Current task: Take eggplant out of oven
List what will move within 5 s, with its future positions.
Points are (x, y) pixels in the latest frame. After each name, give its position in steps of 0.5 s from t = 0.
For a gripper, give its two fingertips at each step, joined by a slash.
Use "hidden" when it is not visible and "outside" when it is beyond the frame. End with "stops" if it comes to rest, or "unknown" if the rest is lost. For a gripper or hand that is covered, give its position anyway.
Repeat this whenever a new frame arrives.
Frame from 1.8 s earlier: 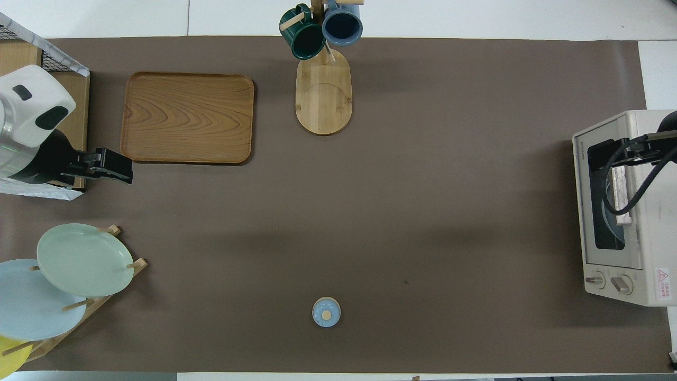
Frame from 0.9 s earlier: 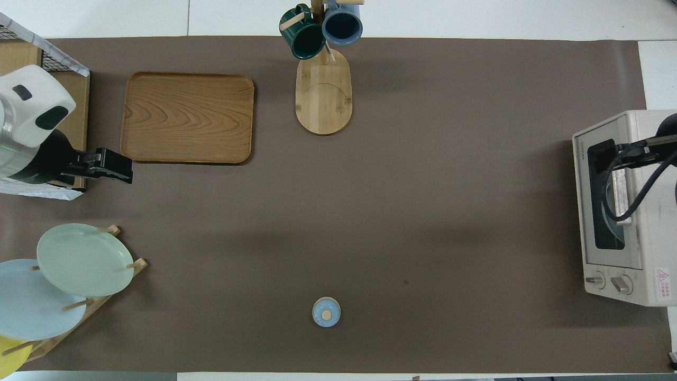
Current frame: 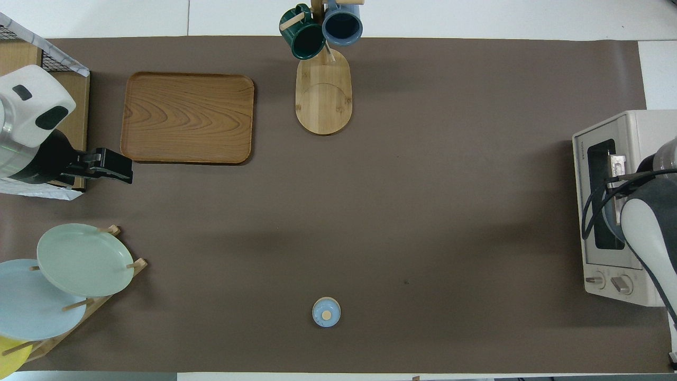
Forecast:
toaster oven door: (609, 193) (607, 193) (591, 194) (569, 196) (551, 198) stops
light blue plate: (628, 205) (628, 205) hidden hidden (628, 205) (628, 205) hidden hidden hidden hidden (580, 206)
robot's right gripper: (621, 191)/(620, 191) (619, 191)/(618, 192) (581, 190)/(581, 190) (519, 189)/(519, 189) (509, 191)/(508, 191) (502, 192)/(502, 192) (533, 197)/(519, 196) (561, 202)/(543, 201) (567, 207)/(551, 206) (558, 209)/(554, 209) (530, 199)/(529, 200)

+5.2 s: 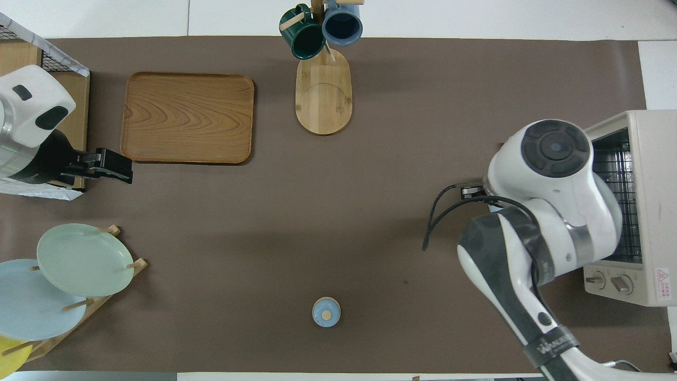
toaster oven door: (548, 199) (548, 199) (548, 199) (548, 199) (548, 199) (548, 199) (548, 199) (548, 199) (549, 199) (560, 197) (593, 194)
light blue plate: (580, 206) (433, 200) (366, 202) (349, 202) stops
dark purple eggplant: hidden (409, 197) (373, 201) (355, 201) (351, 202) stops
robot's left gripper: (126, 175)/(71, 177) (126, 175)/(71, 177) (126, 175)/(71, 177) (126, 175)/(71, 177) (127, 175)/(72, 177) (196, 177)/(143, 183) (316, 189)/(272, 198) (364, 192)/(326, 203) (371, 193)/(336, 204) (368, 197)/(341, 205) (360, 197)/(345, 201)
robot's right gripper: (487, 198)/(486, 198) (383, 199)/(382, 199) (319, 198)/(318, 198) (320, 194)/(307, 192) (400, 176)/(392, 176) (466, 195)/(462, 195) (492, 201)/(487, 201) (505, 200)/(499, 200) (509, 199)/(503, 199) (531, 195)/(524, 196) (593, 191)/(585, 192)

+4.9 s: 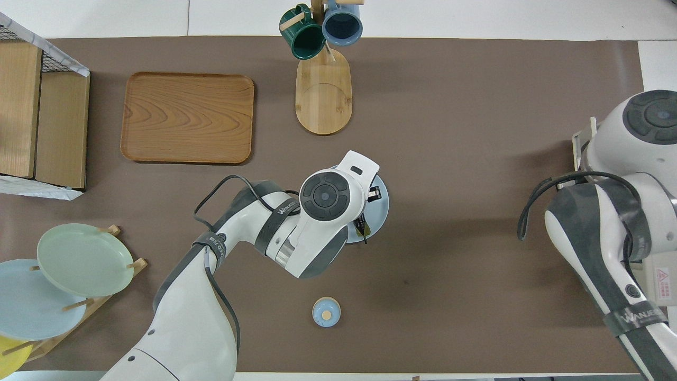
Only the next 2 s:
toaster oven door: (590, 194) (609, 193) stops
dark purple eggplant: (352, 201) (318, 180) (201, 136) (170, 115) (175, 110)
robot's left gripper: (360, 198)/(346, 202) (323, 172)/(307, 176) (197, 128)/(181, 131) (177, 111)/(163, 112) (179, 108)/(164, 109)
robot's right gripper: (587, 191)/(579, 192) (622, 194)/(613, 195) (611, 199)/(595, 200) (631, 190)/(581, 189) (632, 173)/(577, 171)

